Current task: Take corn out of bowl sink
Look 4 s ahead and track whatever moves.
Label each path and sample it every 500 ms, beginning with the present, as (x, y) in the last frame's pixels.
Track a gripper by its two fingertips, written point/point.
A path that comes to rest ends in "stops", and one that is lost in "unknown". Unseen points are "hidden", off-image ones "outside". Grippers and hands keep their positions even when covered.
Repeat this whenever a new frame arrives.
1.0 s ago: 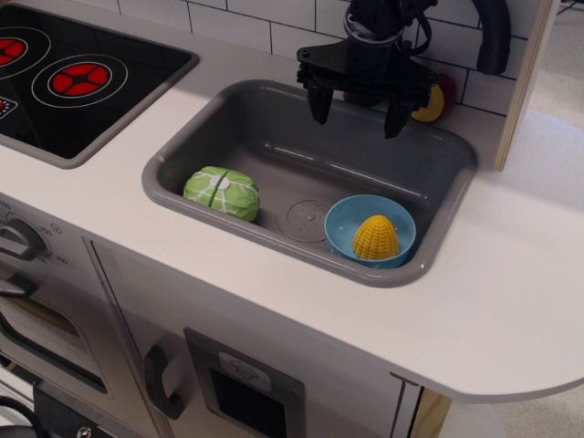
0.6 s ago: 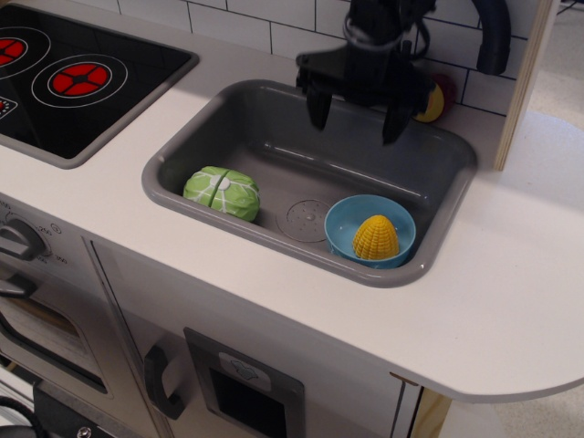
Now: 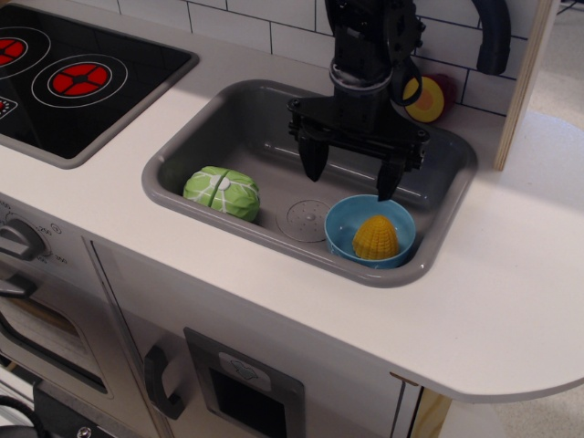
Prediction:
yellow toy corn: (376, 239) (376, 239) (376, 239) (369, 238) (359, 237) (382, 205) (349, 143) (311, 150) (290, 169)
black robot gripper: (315, 181)/(381, 201) (330, 205)/(398, 225) (332, 221)/(398, 241) (333, 228)/(391, 245) (337, 237)/(381, 249) (360, 205)/(407, 213) (326, 146)/(372, 148) (289, 150)/(336, 152) (270, 163)/(318, 168)

